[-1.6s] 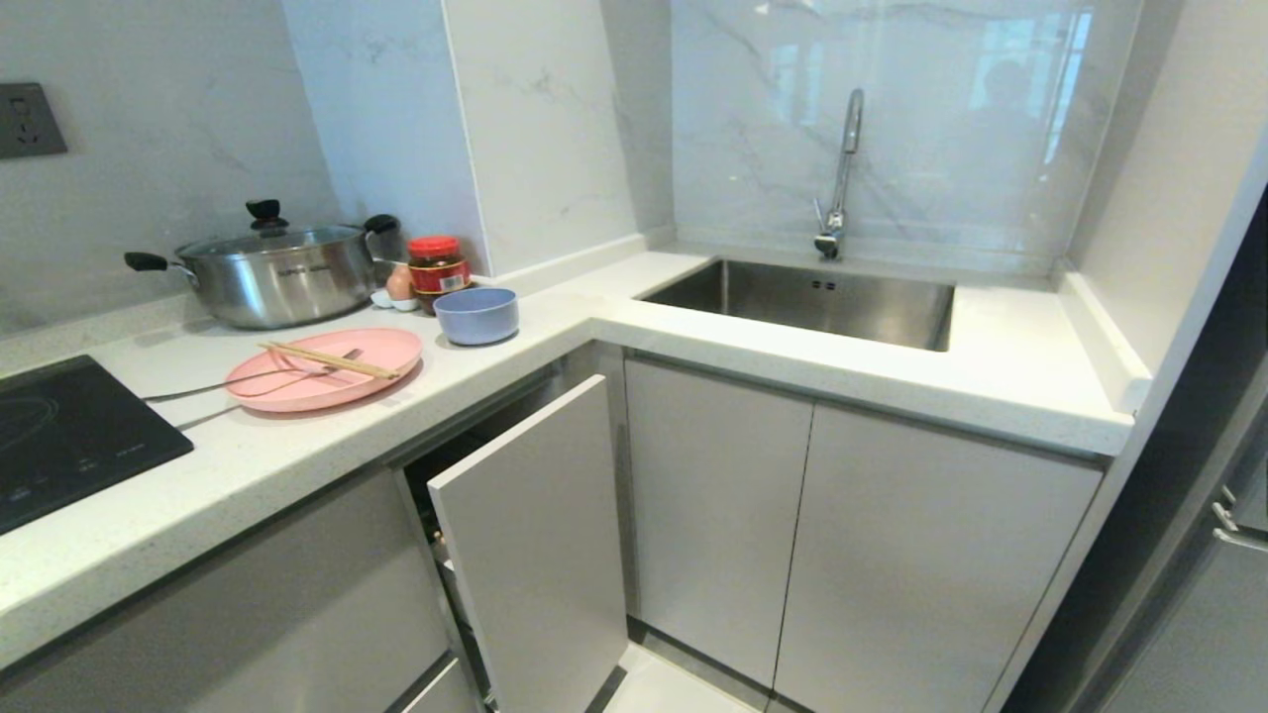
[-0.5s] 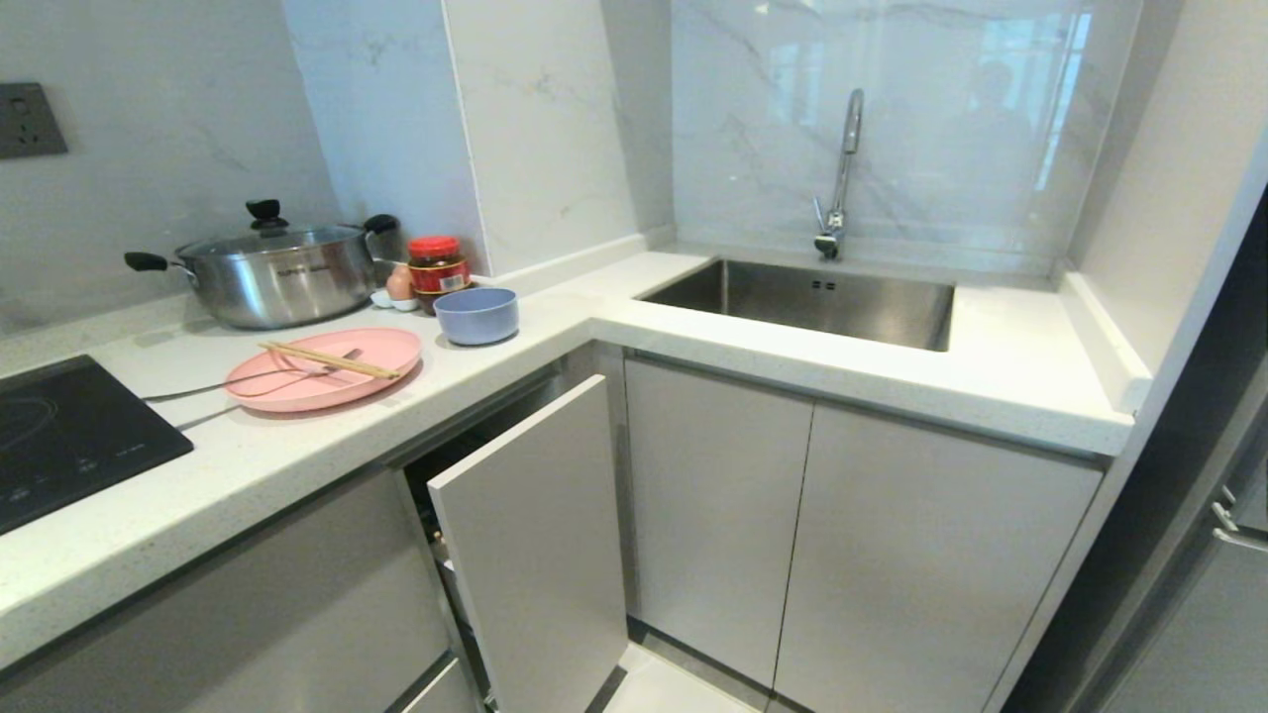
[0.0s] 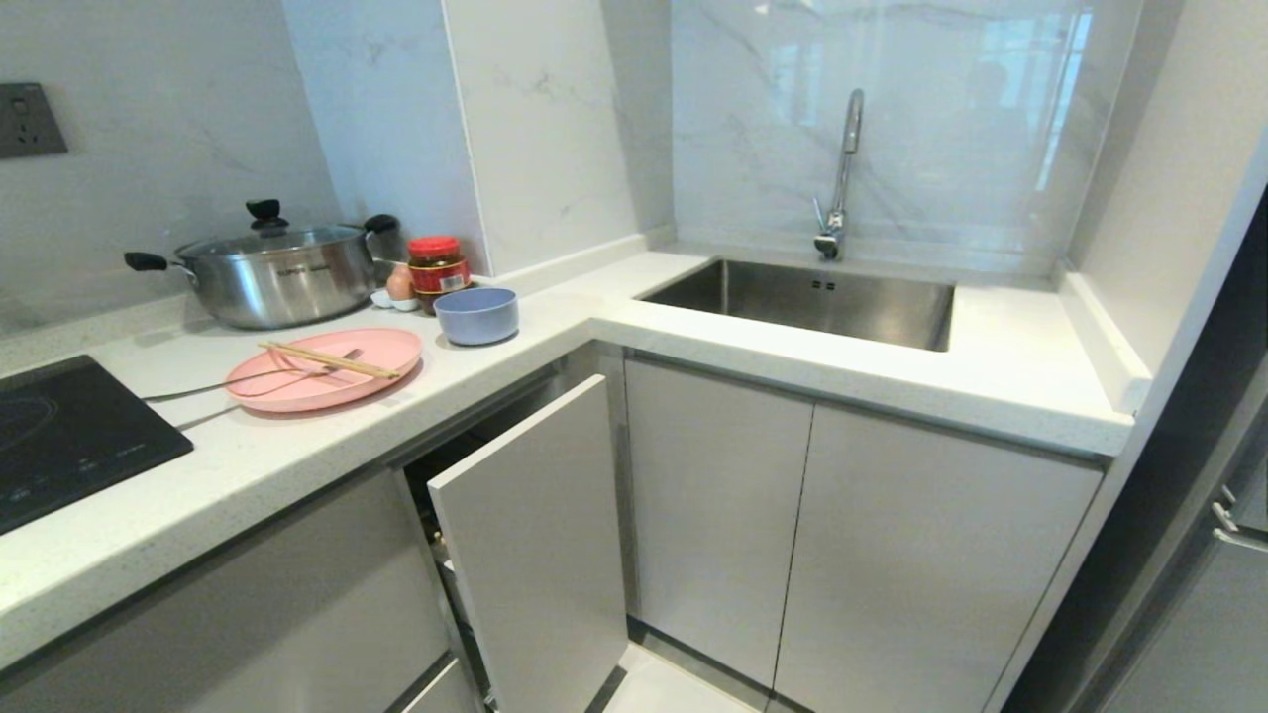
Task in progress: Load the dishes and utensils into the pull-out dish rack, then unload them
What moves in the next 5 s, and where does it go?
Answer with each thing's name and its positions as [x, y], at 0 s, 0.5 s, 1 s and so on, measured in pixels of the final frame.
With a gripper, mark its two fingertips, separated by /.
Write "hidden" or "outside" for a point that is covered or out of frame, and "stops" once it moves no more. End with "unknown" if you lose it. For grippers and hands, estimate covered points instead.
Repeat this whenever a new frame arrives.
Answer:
pull-out dish rack with grey front: [505, 539] [505, 539] [505, 539] [505, 539] [505, 539] [505, 539] [506, 539] [513, 542] [526, 547] [548, 556] [574, 566]
robot's left gripper: outside outside [16, 138]/[19, 138] [353, 289]/[355, 289] [439, 369]/[441, 369] [478, 419]/[480, 419] [483, 433]/[484, 433] [490, 441]/[491, 441] [507, 449]/[508, 450] [540, 469]/[541, 469] [577, 484]/[579, 484]

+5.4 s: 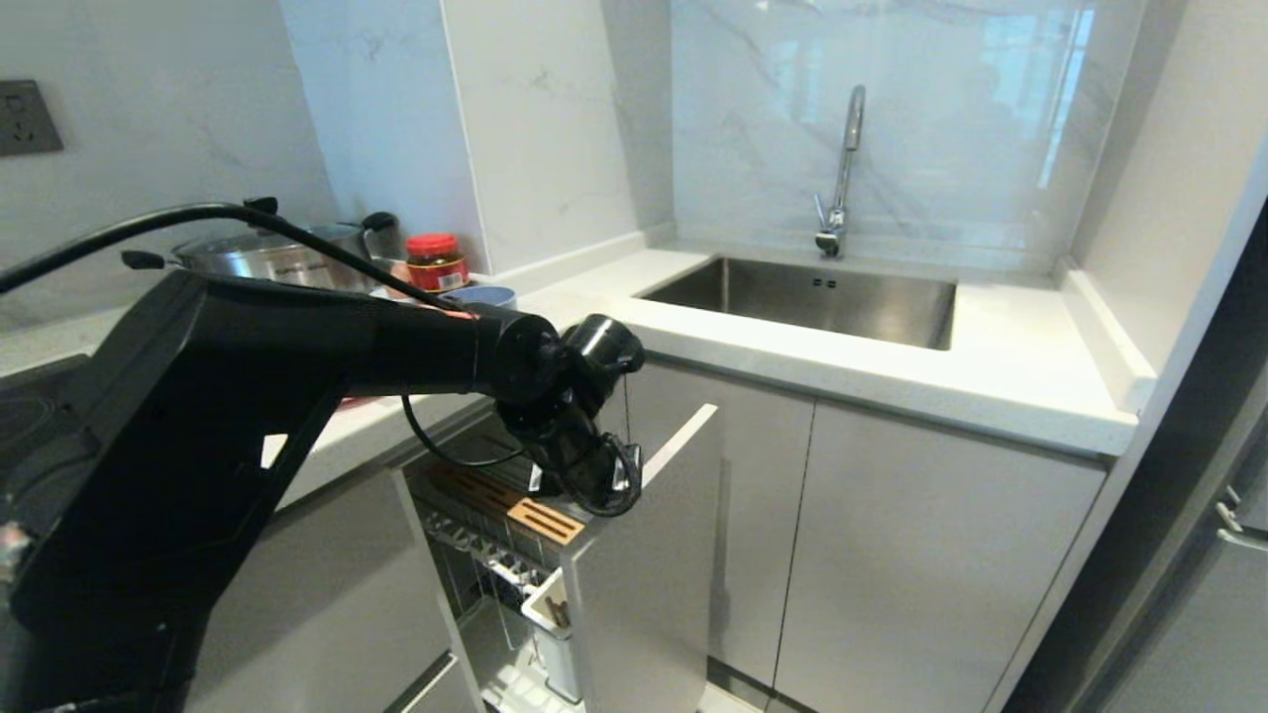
pull-out dish rack with grey front: [588, 570] [616, 580] [637, 587] [647, 591] stops
robot's left gripper: [611, 503]/[612, 503] [646, 526]/[648, 526] [688, 551]/[689, 550] [720, 567]/[722, 567] [726, 572]/[727, 572] [669, 536]/[671, 535] [599, 431]/[600, 431] [433, 270]/[435, 270] outside outside outside

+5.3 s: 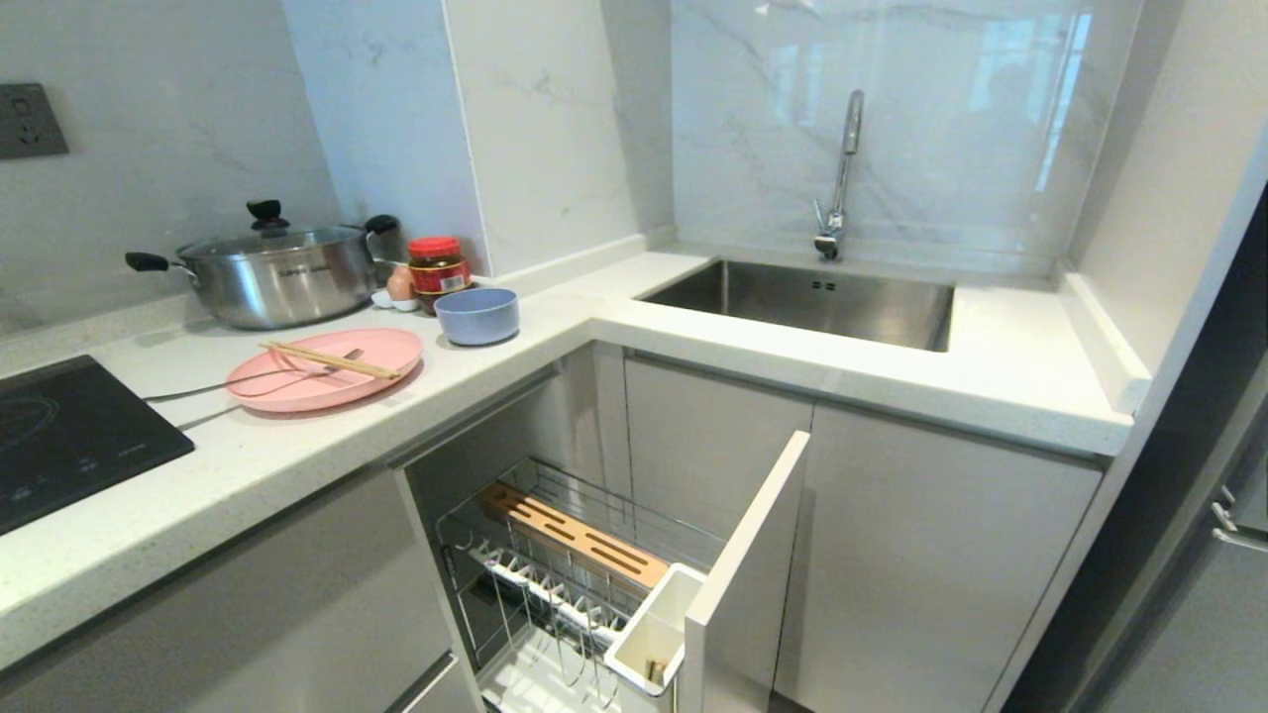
pull-out dish rack with grey front: [654, 594] [654, 594] [654, 594] [654, 594] [653, 592] [650, 583] [643, 566] [634, 550] [629, 545] [625, 540] [622, 537]
wooden chopstick: [325, 360] [325, 360] [325, 360] [325, 360] [318, 357] [295, 344] [244, 322] [176, 301] [144, 293] [112, 286] [93, 281]
wooden chopstick: [333, 358] [333, 358] [333, 358] [333, 358] [327, 355] [305, 342] [254, 318] [188, 295] [157, 287] [126, 280] [107, 275]

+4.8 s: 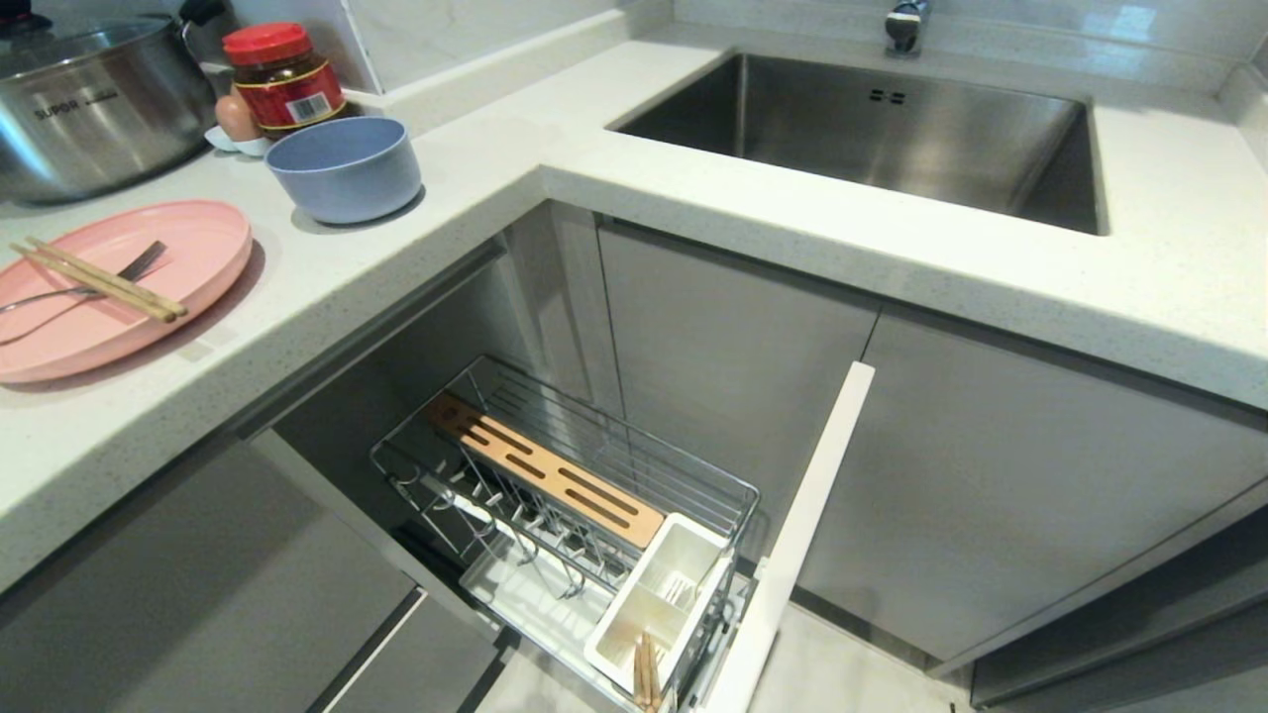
robot's left gripper: outside outside outside outside outside outside/[28, 205] outside/[90, 210] [17, 296]/[170, 239] [44, 307]/[202, 248] [60, 311]/[218, 251] [98, 298]/[189, 264]

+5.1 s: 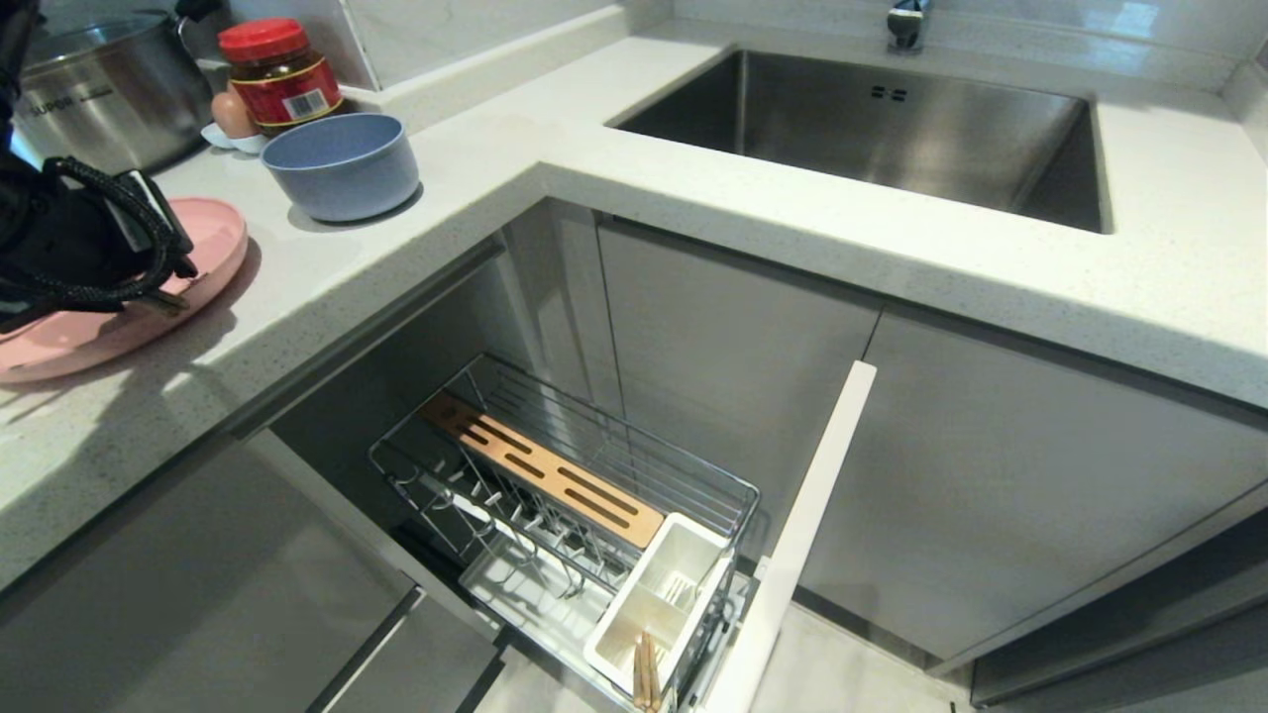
wooden chopstick: [93, 277] [109, 254] [61, 214] hidden hidden [222, 447] [300, 591] [408, 659] [463, 689] [501, 676] [540, 663]
wooden chopstick: [105, 271] [129, 257] stops
robot's left gripper: [108, 294]/[179, 267] [136, 278]/[147, 274] [66, 227]/[77, 222] outside [151, 188]/[158, 177] [271, 495]/[281, 495] [286, 659]/[295, 666] [379, 701]/[385, 710] outside outside [536, 683]/[540, 691]

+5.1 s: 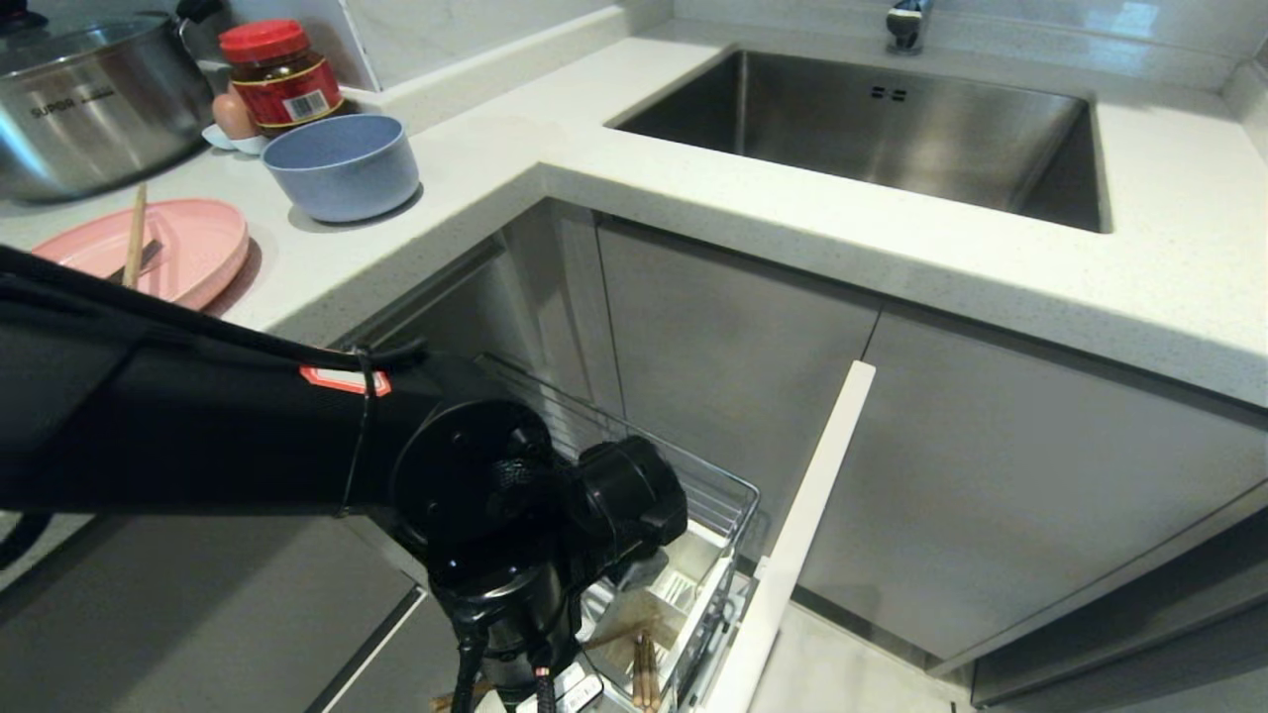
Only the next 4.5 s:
wooden chopstick: [545, 662] [558, 646] [575, 644] [586, 644] [597, 645] stops
robot's left gripper: [540, 677]/[544, 685] [550, 658]/[554, 666] [566, 657]/[569, 664] [587, 651]/[591, 658] [585, 643]/[596, 665] [569, 610]/[608, 683] [537, 561]/[592, 650] [512, 488]/[517, 492] [417, 238]/[420, 238] [30, 26]/[34, 25]

